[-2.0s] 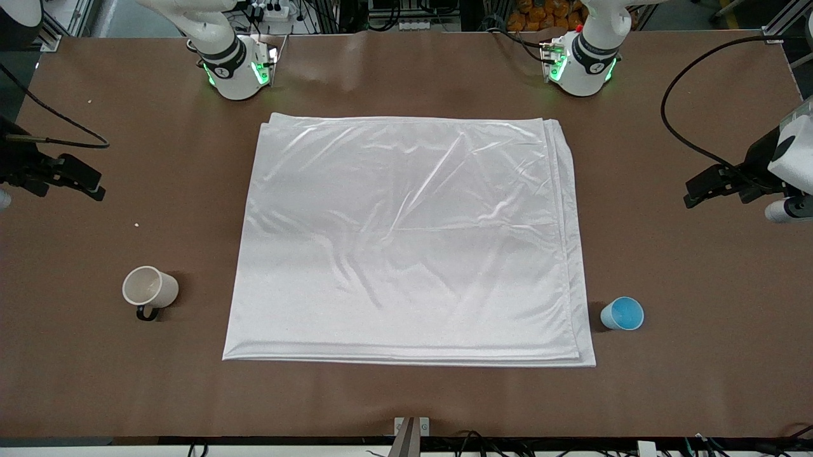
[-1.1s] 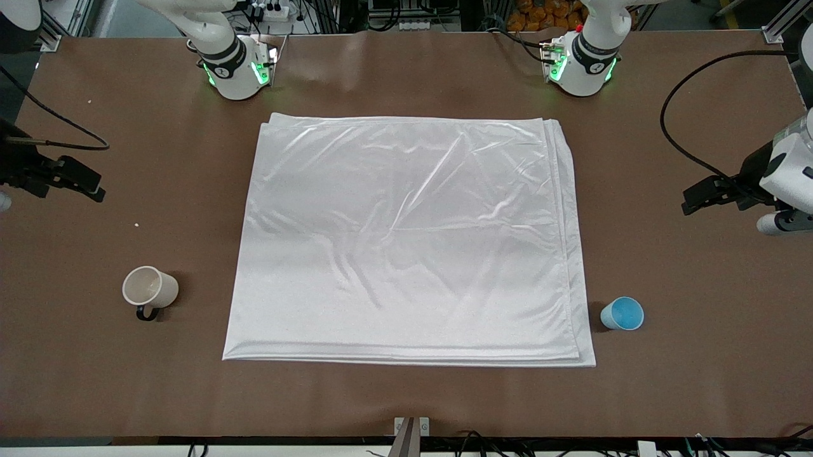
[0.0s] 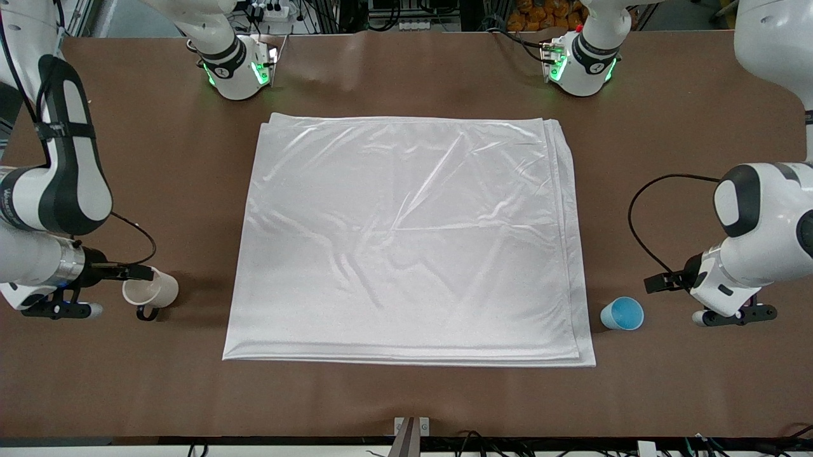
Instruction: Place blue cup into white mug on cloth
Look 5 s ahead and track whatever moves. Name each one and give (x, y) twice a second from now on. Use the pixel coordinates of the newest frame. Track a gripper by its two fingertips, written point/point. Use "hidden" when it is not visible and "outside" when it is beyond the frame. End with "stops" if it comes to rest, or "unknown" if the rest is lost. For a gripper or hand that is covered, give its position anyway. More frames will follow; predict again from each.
white mug: (150, 291) (150, 291) (150, 291) (150, 291) (150, 289) (156, 285) (171, 282) (187, 275) (240, 267) (304, 255) (367, 242)
blue cup: (622, 314) (622, 314) (622, 314) (622, 314) (622, 314) (623, 314) (624, 315) (625, 317) (638, 321) (621, 316) (596, 309)
robot's left gripper: (649, 290)/(688, 284) (630, 307)/(666, 302) (628, 312)/(664, 308) (623, 316)/(658, 312) (620, 315)/(654, 311) (621, 315)/(649, 311) (631, 316)/(634, 315) (633, 317)/(634, 317) (650, 326)/(652, 326) (644, 321)/(645, 321) (611, 314)/(613, 314)
robot's right gripper: (112, 274)/(150, 275) (118, 290)/(154, 289) (117, 302)/(152, 300) (123, 307)/(158, 305) (137, 307)/(153, 305) (142, 306)/(149, 306) (157, 304)/(164, 304) (174, 295)/(181, 296) (221, 288)/(228, 291) (306, 269)/(313, 272) (361, 259)/(367, 263)

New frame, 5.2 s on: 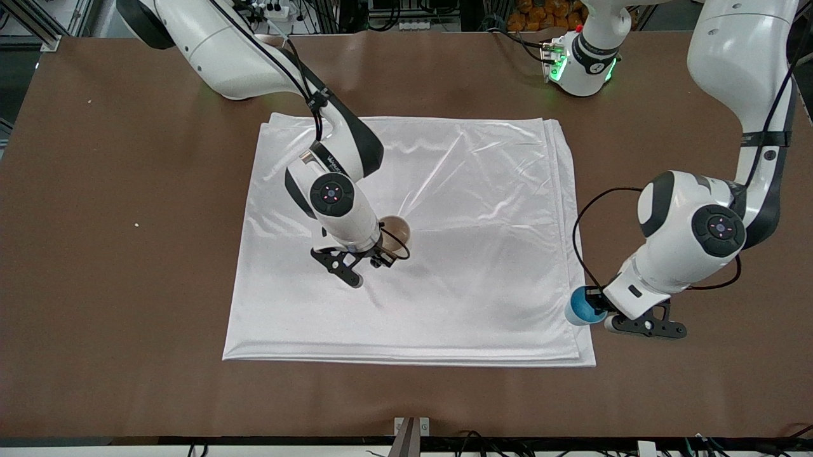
blue cup: (586, 306) (547, 297) (518, 288) (492, 279) (458, 265) (425, 251) (391, 237) (390, 241) (387, 237) (390, 240) (395, 244)
robot's left gripper: (597, 311)/(599, 312) (558, 302)/(559, 302) (530, 292)/(531, 292) (503, 281)/(504, 281) (439, 246)/(440, 246) (419, 234)/(420, 233) (407, 234)/(408, 234) (403, 240)/(404, 240) (400, 238)/(401, 238) (395, 237)/(403, 236) (382, 238)/(417, 232)
robot's right gripper: (374, 255)/(380, 260) (375, 260)/(380, 264) (368, 258)/(383, 270) (319, 278)/(346, 298) (242, 306)/(275, 319) (188, 302)/(223, 309) (179, 250)/(217, 256) (156, 209)/(197, 214) (97, 184)/(149, 185) (76, 178)/(132, 178) (55, 174)/(113, 172)

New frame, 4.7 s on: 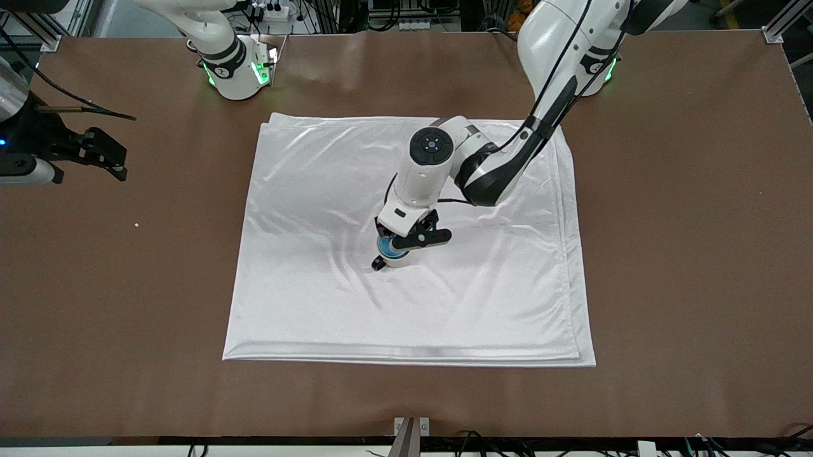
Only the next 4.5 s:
robot's left gripper: (389, 238)/(410, 234) (382, 238)/(418, 233) (426, 219)/(468, 210) (520, 171)/(572, 164) (601, 167)/(657, 158) (666, 182)/(717, 173) (655, 205)/(701, 196) (673, 201)/(720, 192) (686, 188)/(735, 179) (697, 182)/(748, 173)
robot's right gripper: (65, 178)/(122, 176) (49, 171)/(108, 170) (58, 175)/(114, 172) (53, 175)/(108, 173) (50, 175)/(105, 173) (46, 175)/(102, 173) (45, 177)/(101, 175) (56, 184)/(110, 183) (69, 195)/(120, 193) (70, 197)/(121, 195)

